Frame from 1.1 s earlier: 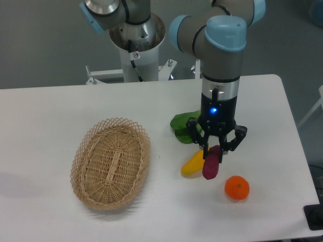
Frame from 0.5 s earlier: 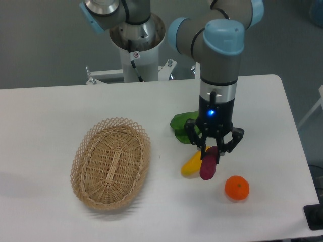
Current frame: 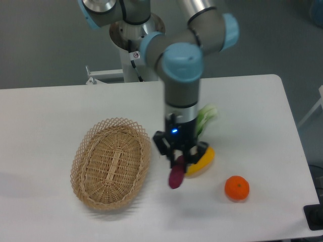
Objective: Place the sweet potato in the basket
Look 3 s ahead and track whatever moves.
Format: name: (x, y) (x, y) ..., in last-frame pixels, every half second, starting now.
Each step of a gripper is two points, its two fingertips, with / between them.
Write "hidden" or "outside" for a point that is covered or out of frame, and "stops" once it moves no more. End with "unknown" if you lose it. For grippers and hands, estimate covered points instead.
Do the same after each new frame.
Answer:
purple sweet potato: (178, 172) (138, 167) (117, 164) (115, 163) (116, 166) stops
gripper: (188, 170)/(175, 166) (143, 163)/(131, 158) (122, 165)/(113, 159) (120, 163)/(110, 157) (122, 167)/(106, 156) (126, 168)/(104, 156) (170, 152)/(142, 144)

